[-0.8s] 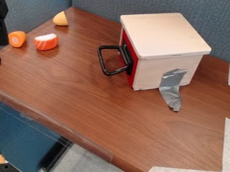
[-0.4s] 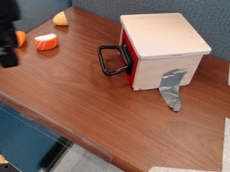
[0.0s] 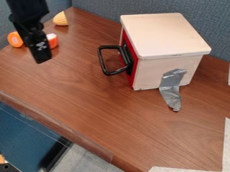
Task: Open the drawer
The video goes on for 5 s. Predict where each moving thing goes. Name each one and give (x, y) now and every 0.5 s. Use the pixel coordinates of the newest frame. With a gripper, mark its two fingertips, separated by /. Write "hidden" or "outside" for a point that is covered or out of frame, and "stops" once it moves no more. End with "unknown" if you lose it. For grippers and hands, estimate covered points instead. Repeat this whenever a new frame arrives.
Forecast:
wooden drawer with red front: (149, 56) (149, 56) (149, 56) (149, 56) (149, 56) (149, 56) (148, 56) (137, 57) (125, 57) (118, 58) (112, 58)
black robot gripper: (45, 62)/(33, 45) (75, 59)/(55, 48) (99, 58)/(74, 52) (113, 61)/(88, 56) (116, 62)/(91, 59) (114, 65)/(93, 63) (105, 68)/(96, 68) (90, 68)/(82, 69) (75, 69)/(68, 69) (69, 68)/(62, 68) (63, 67)/(55, 67)

